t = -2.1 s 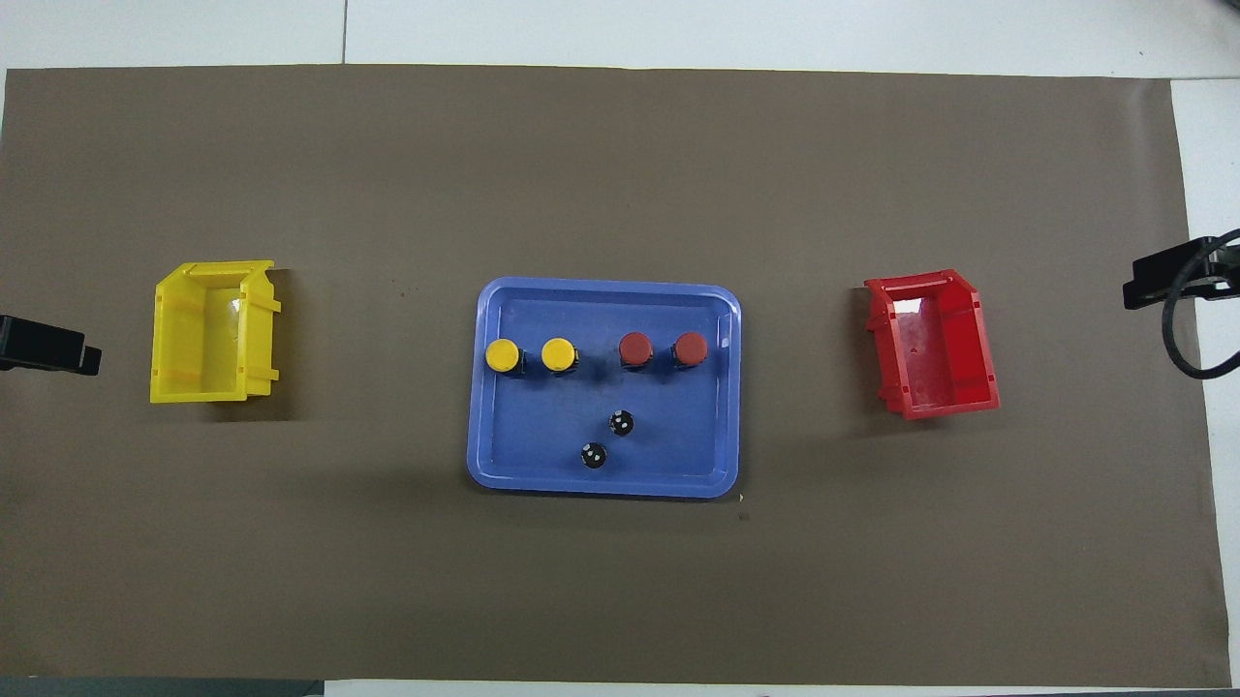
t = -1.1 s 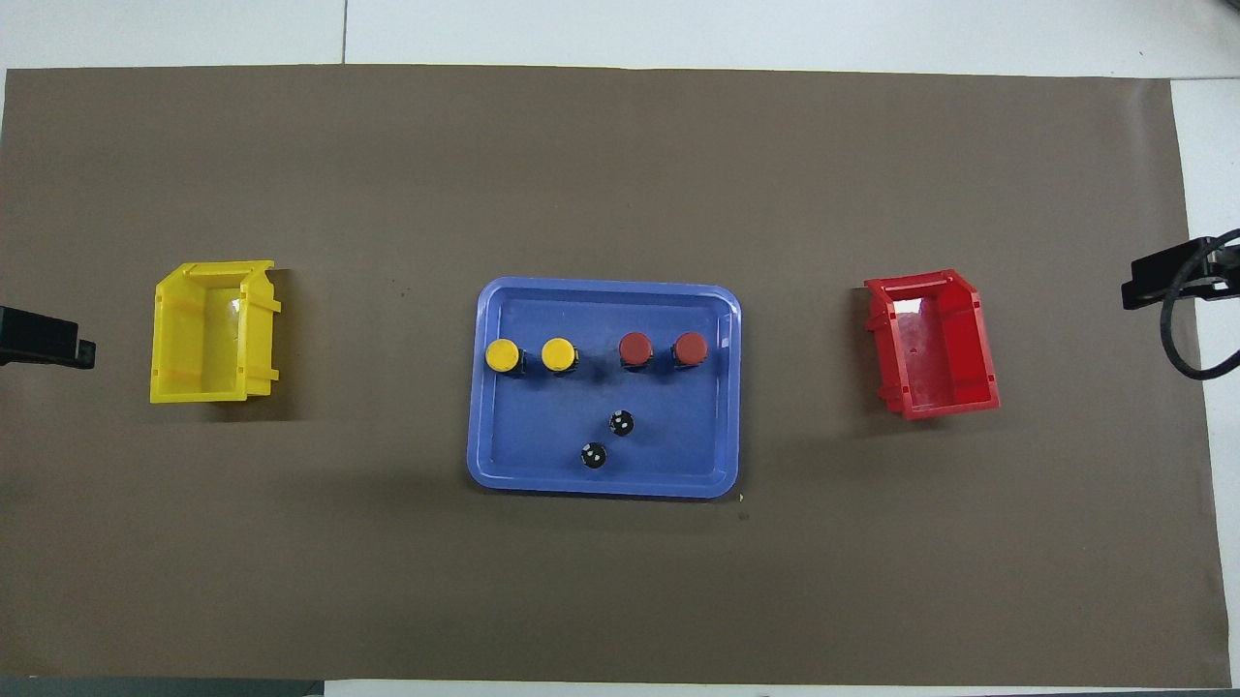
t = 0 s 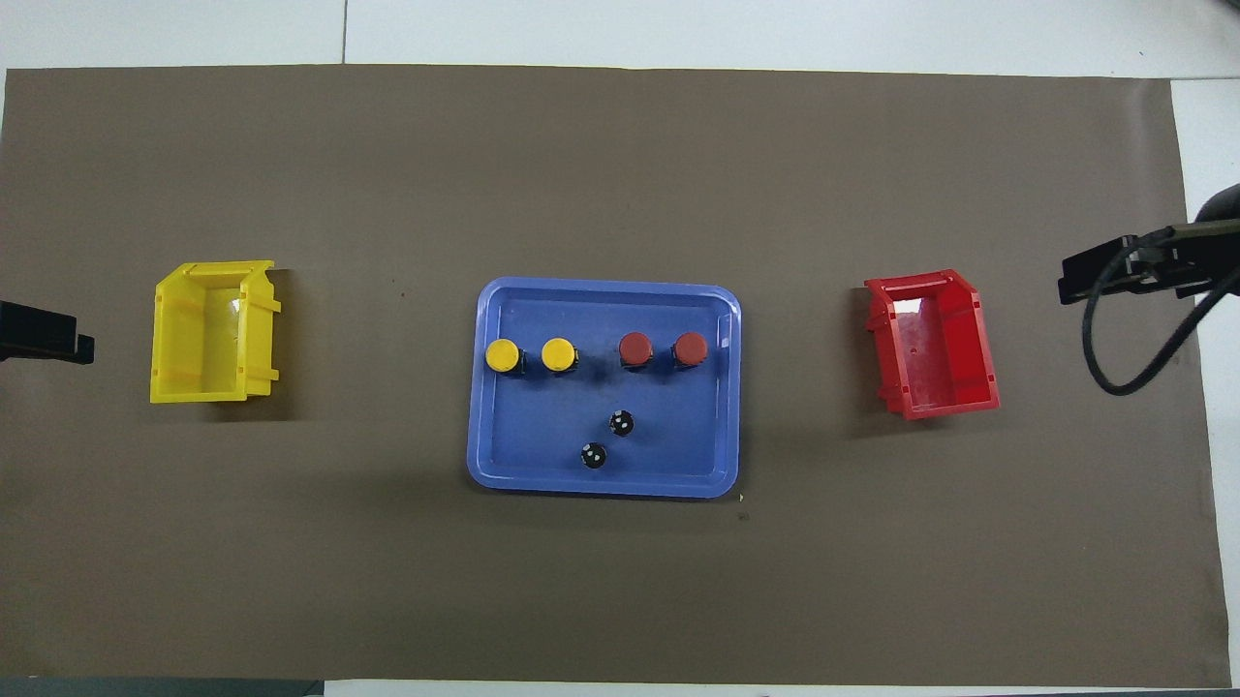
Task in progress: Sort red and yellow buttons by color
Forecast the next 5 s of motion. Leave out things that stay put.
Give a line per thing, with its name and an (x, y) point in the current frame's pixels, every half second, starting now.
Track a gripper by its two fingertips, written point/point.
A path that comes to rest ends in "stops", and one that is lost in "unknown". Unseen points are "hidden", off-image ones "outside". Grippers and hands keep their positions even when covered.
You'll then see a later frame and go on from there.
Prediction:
red push button: (690, 350) (690, 350) (690, 350) (690, 350) hidden hidden hidden hidden (940, 370) stops
robot's left gripper: (94, 351)/outside (94, 351)/outside (94, 351)/outside (98, 351)/outside (98, 351)/outside (97, 351)/outside (295, 322)/(201, 333) (484, 330)/(420, 340) (516, 334)/(458, 343) (529, 350)/(472, 357) (514, 351)/(483, 355)
robot's right gripper: (1172, 283)/(1063, 289) (836, 266)/(747, 271) (741, 317)/(666, 323) (728, 333)/(670, 338) (724, 344)/(676, 348) (720, 342)/(689, 345) (900, 308)/(864, 313) (971, 312)/(937, 318) (960, 348)/(929, 354) (967, 361)/(928, 369) (1020, 311)/(963, 324)

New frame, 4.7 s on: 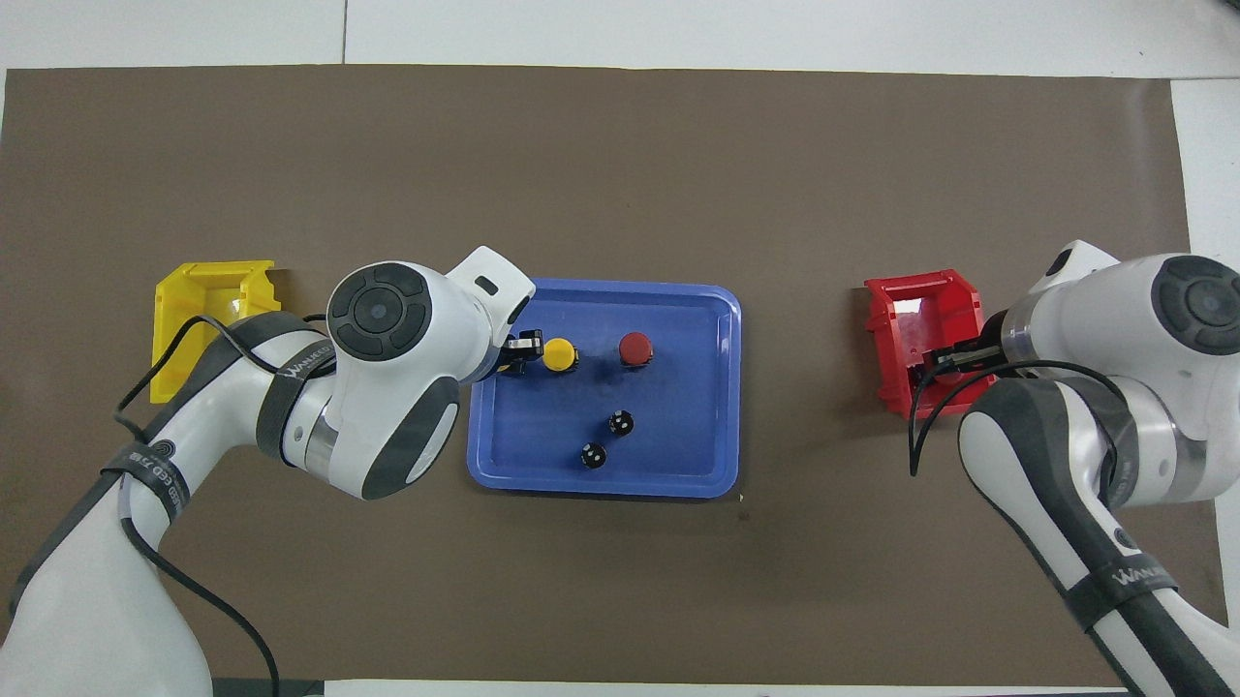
red push button: (634, 350) (634, 350) hidden hidden hidden hidden hidden (924, 287) (930, 325) stops
yellow push button: (504, 356) (479, 355) (285, 334) (147, 322) (165, 335) (179, 343) (193, 351) (204, 355) stops
robot's left gripper: (518, 354)/(483, 358) (503, 349)/(471, 354) (297, 308)/(260, 310) (138, 311)/(102, 315) (173, 331)/(139, 335) (203, 350)/(171, 353) (216, 353)/(185, 356) (220, 349)/(175, 353) (231, 308)/(149, 313) (535, 329)/(460, 346) (578, 338)/(509, 347)
robot's right gripper: (983, 348)/(938, 358) (997, 283)/(935, 297) (742, 300)/(682, 303) (659, 335)/(606, 337) (655, 343)/(615, 345) (702, 308)/(669, 310) (973, 254)/(938, 260) (938, 288)/(906, 294) (955, 310)/(924, 317) (950, 311)/(919, 318) (996, 299)/(934, 318)

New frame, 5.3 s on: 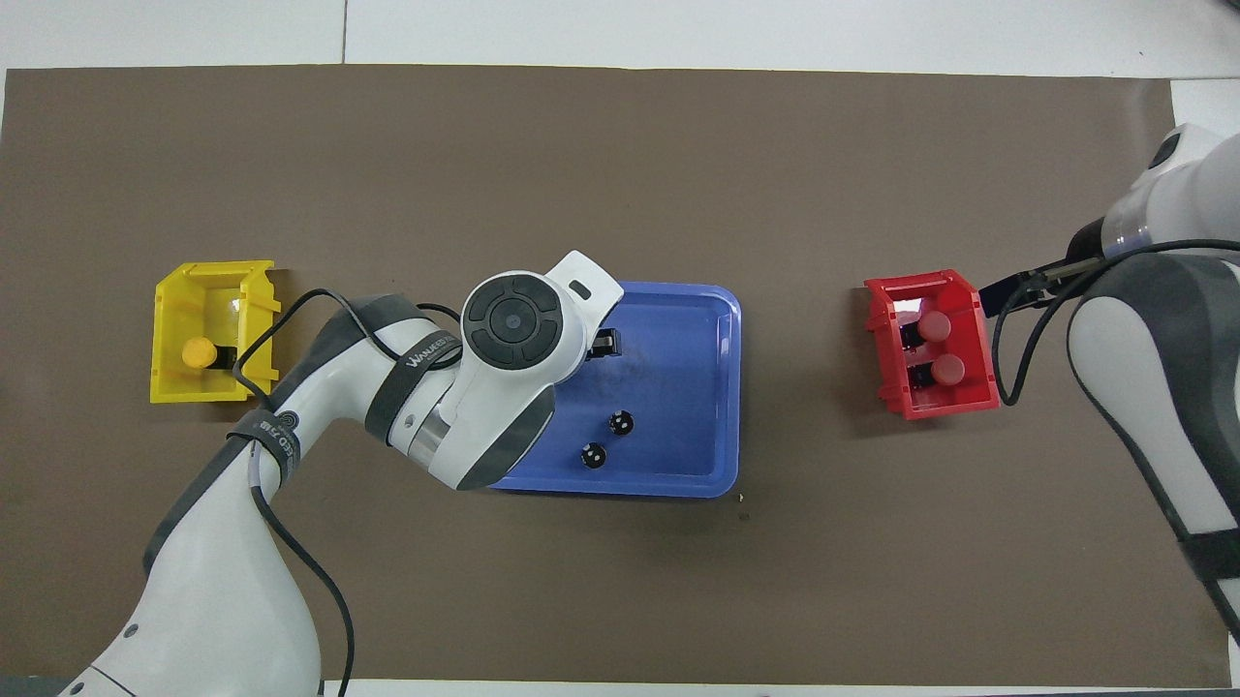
yellow push button: hidden (579, 341) (411, 308) (237, 281) (183, 284) (197, 294) (205, 295) stops
robot's left gripper: (594, 347)/(526, 354) (572, 351)/(545, 354) (485, 314)/(455, 318) (218, 278)/(186, 280) (198, 285)/(169, 286) (210, 292)/(182, 292) (222, 298)/(195, 299) (228, 297)/(201, 298) (232, 295)/(194, 296) (230, 289)/(185, 290) (176, 250)/(94, 251)
robot's right gripper: (1075, 284)/(992, 305) (1215, 278)/(1104, 295) (1231, 278)/(1116, 287) outside/(1127, 291) (1237, 290)/(1122, 294) (1197, 293)/(1085, 302) stops

